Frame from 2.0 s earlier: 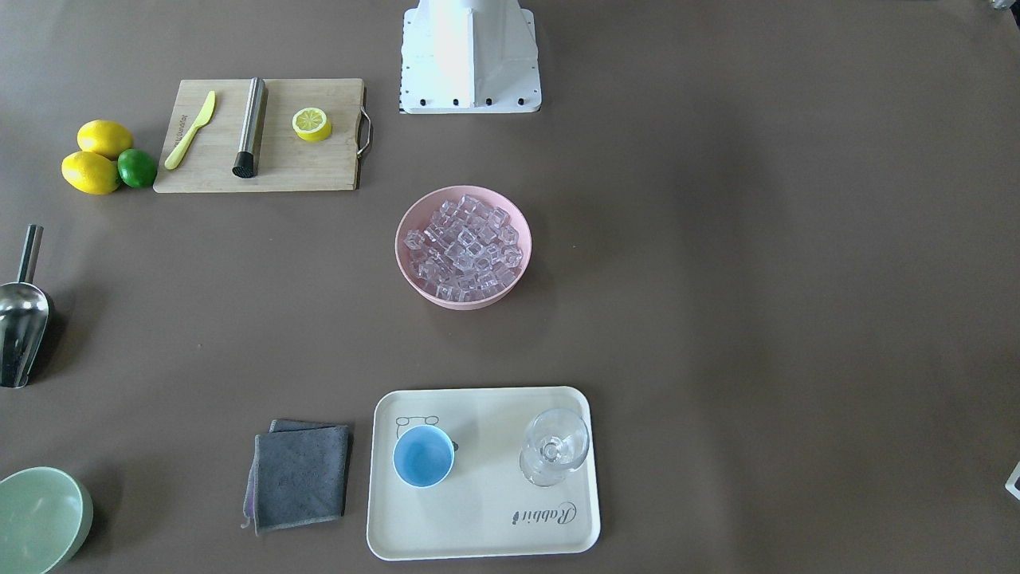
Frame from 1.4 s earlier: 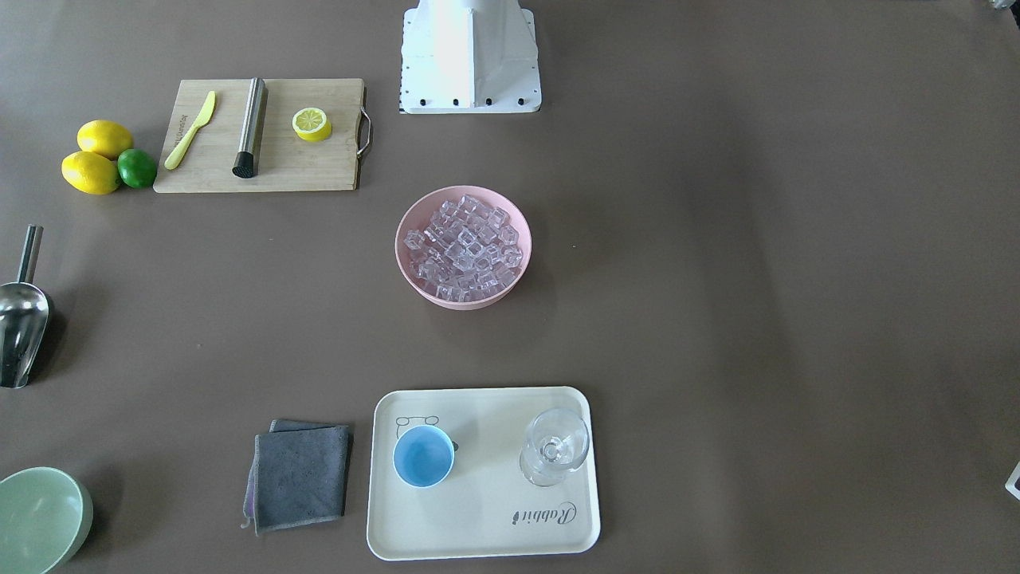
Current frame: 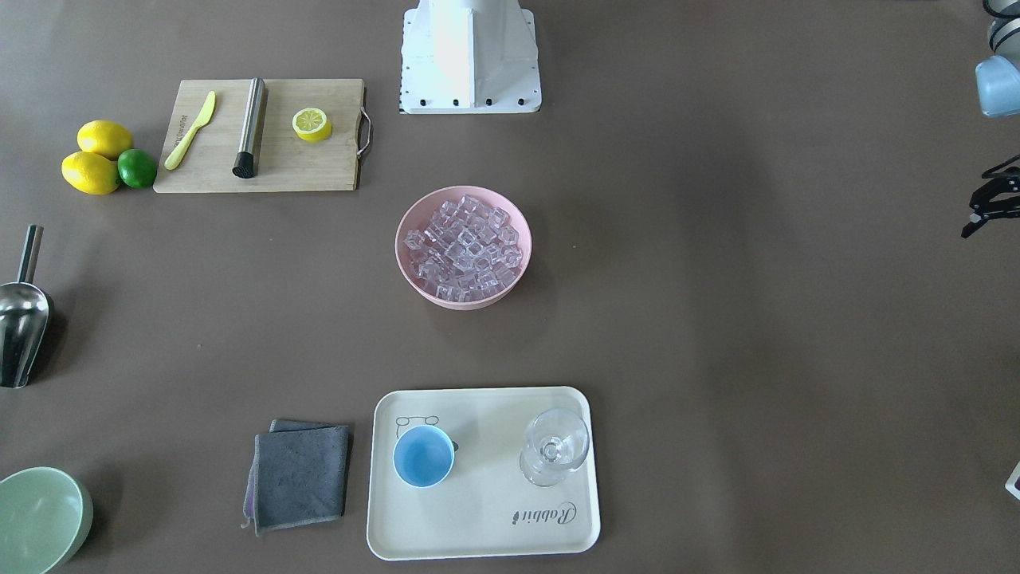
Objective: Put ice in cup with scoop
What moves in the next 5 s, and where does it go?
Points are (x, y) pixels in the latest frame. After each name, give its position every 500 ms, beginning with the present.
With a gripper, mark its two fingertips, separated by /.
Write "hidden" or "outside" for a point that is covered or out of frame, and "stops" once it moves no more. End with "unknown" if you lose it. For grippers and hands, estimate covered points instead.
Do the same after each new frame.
metal scoop: (21, 317) (21, 317) (21, 317) (21, 317) (21, 317) (22, 309) (23, 298) (27, 302) (43, 298) (77, 273) (164, 248)
robot's left gripper: outside/(966, 230) (866, 285)/(825, 241) (724, 290)/(704, 240) (627, 271)/(619, 227) (599, 273)/(590, 230) (595, 274)/(585, 231) (565, 276)/(557, 233) (553, 281)/(542, 236) (547, 282)/(536, 237) (543, 284)/(532, 238) (534, 287)/(524, 241)
robot's right gripper: outside (11, 249)/outside (32, 261)/outside (45, 260)/outside (59, 251)/(17, 249) (54, 248)/(33, 247) (56, 221)/(42, 221) (20, 206)/(2, 210) (19, 217)/outside (12, 199)/outside (74, 170)/(60, 181)

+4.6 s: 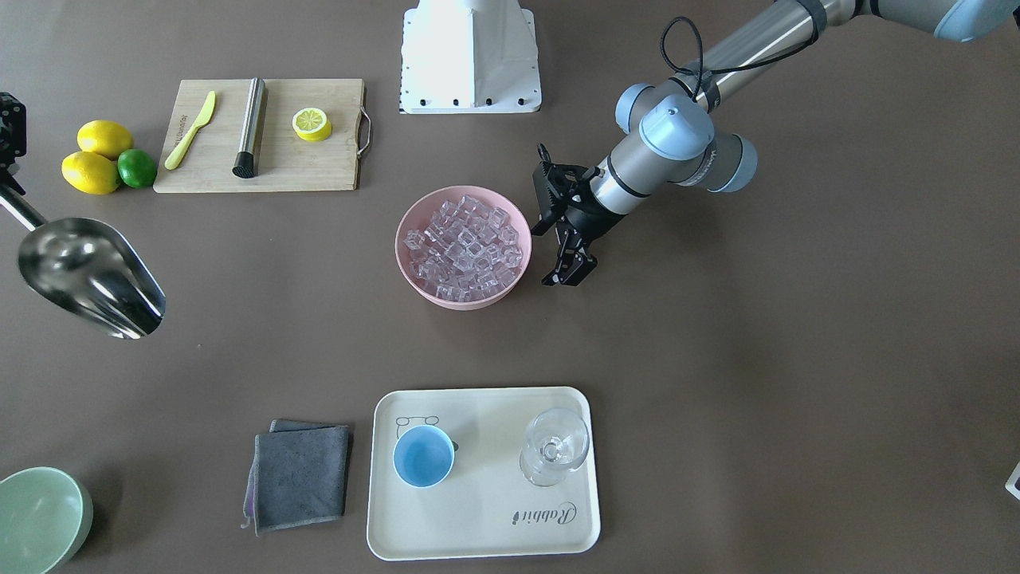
metal scoop: (83, 268) (184, 243) (285, 218) (336, 221) (382, 227) (406, 228) (412, 226) (418, 227) (423, 230) (428, 234) (437, 239)
pink bowl of ice: (462, 247) (462, 247) (462, 247) (462, 247) (462, 247) (462, 247) (462, 247) (467, 249) (473, 251) (480, 253) (483, 255)
clear ice cubes: (462, 250) (462, 250) (462, 250) (462, 250) (462, 250) (463, 250) (465, 250) (470, 251) (477, 252) (483, 253) (488, 256)
robot's right gripper: (22, 194)/(4, 205) (89, 167)/(76, 178) (200, 166)/(194, 178) (276, 177)/(272, 190) (317, 180)/(315, 193) (337, 179)/(336, 192) (334, 186)/(333, 199) (344, 198)/(344, 211) (354, 208)/(353, 220) (338, 206)/(338, 218) (348, 205)/(347, 217)

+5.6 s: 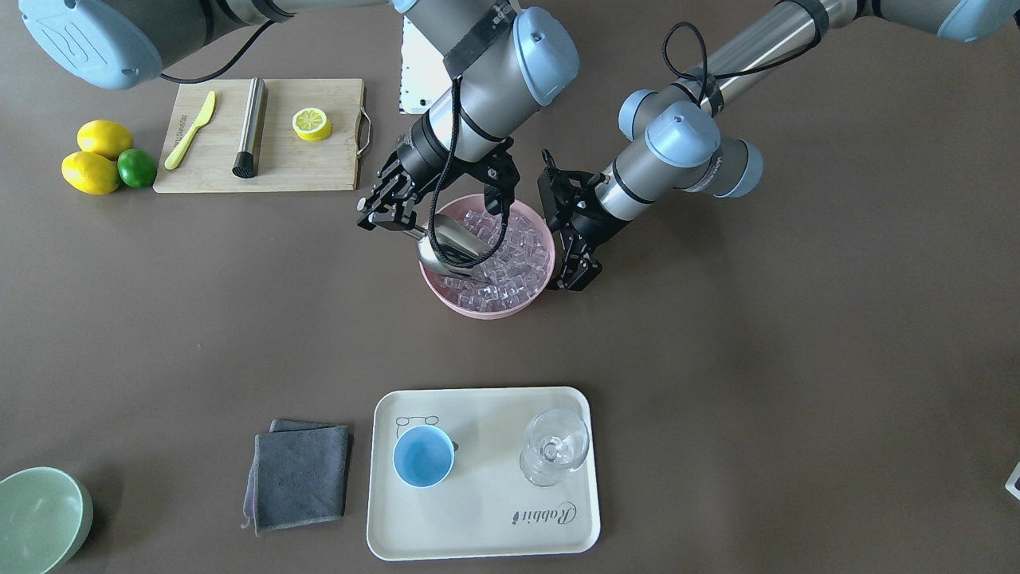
metal scoop: (449, 247) (446, 249) (443, 252) (451, 256) (453, 256) (452, 253) (452, 249) (454, 241) (446, 242) (408, 267) (366, 296)
clear ice cubes: (492, 260) (494, 261) (495, 263) (501, 265) (502, 264) (500, 261) (498, 257) (496, 249) (485, 250) (443, 282) (396, 319)
robot's left gripper: (547, 289)/(536, 243) (546, 289)/(535, 243) (546, 289)/(535, 243) (546, 289)/(535, 243) (546, 289)/(535, 243) (546, 289)/(535, 242) (546, 289)/(535, 242) (546, 289)/(535, 243) (546, 289)/(535, 243) (546, 289)/(535, 243) (571, 296)/(559, 249)
robot's right gripper: (365, 210)/(363, 223) (364, 218)/(363, 229) (353, 225)/(352, 236) (357, 234)/(356, 245) (362, 244)/(360, 255) (359, 240)/(357, 251) (367, 237)/(364, 247) (371, 236)/(367, 246) (361, 235)/(357, 246) (323, 233)/(315, 245) (296, 248)/(282, 257)

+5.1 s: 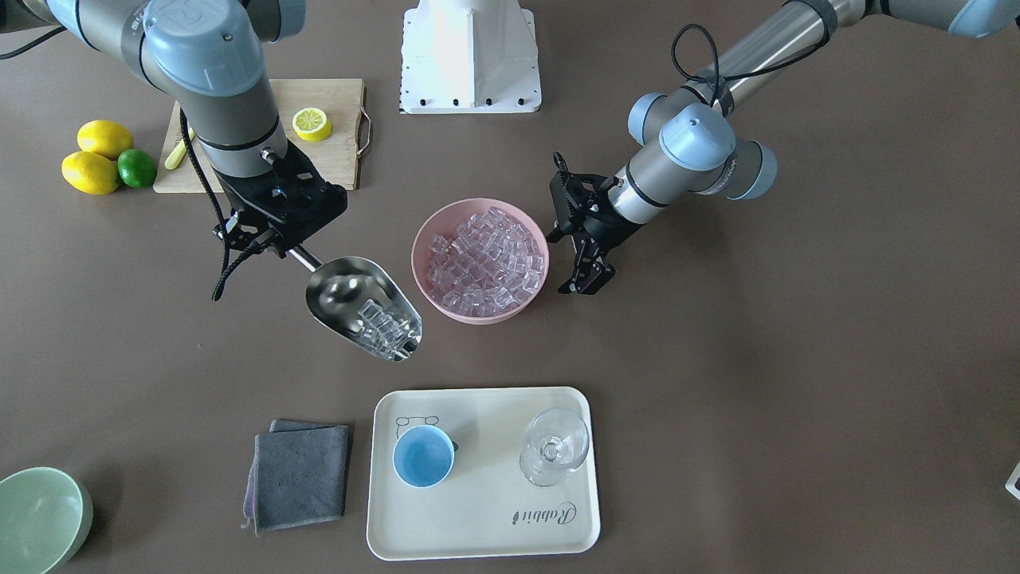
metal scoop: (355, 303) (371, 388) (380, 415) (383, 415) (375, 415) (366, 414) (316, 385) (266, 355) (192, 339) (116, 325) (41, 311)
clear ice cubes: (384, 328) (391, 412) (399, 441) (407, 446) (414, 453) (421, 461) stops
robot's left gripper: (581, 298)/(570, 251) (643, 301)/(625, 249) (687, 291)/(658, 239) (749, 293)/(706, 250) (903, 297)/(846, 268) outside/(1008, 257) outside outside outside outside outside
robot's right gripper: (299, 256)/(285, 264) (323, 299)/(308, 307) (326, 318)/(312, 328) (308, 303)/(294, 314) (297, 299)/(282, 310) (294, 298)/(279, 308) (282, 276)/(266, 286) (179, 222)/(160, 227) (111, 207)/(93, 207) (99, 225)/(83, 225) (92, 234)/(79, 234)

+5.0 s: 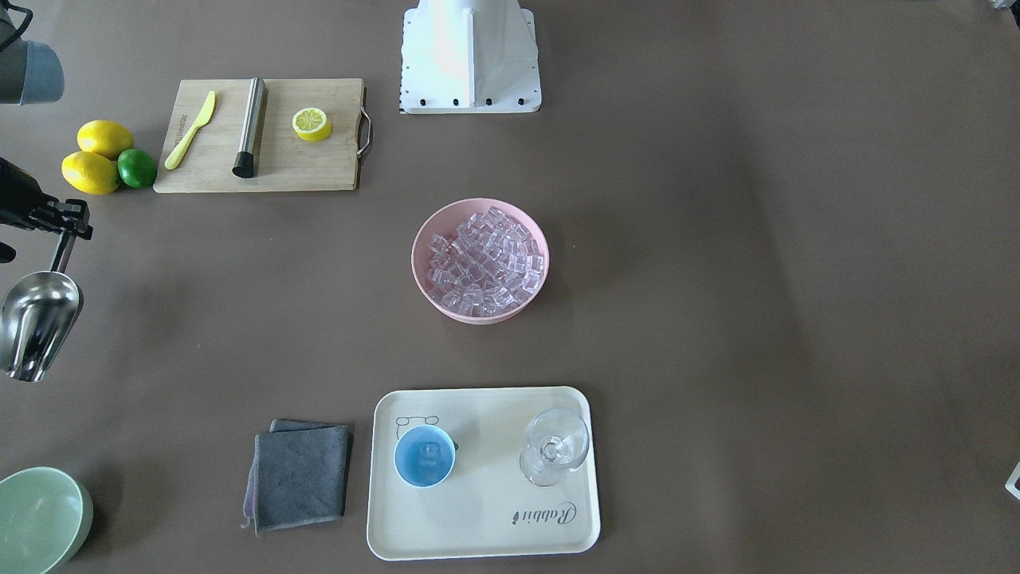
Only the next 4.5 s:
metal scoop: (41, 311) (38, 311) (49, 307) (59, 303) stops
robot's right gripper: (92, 234)/(79, 234) (87, 234)/(74, 233) (90, 235)/(77, 236) (105, 227)/(71, 227) (65, 213)/(7, 213) outside outside outside outside outside

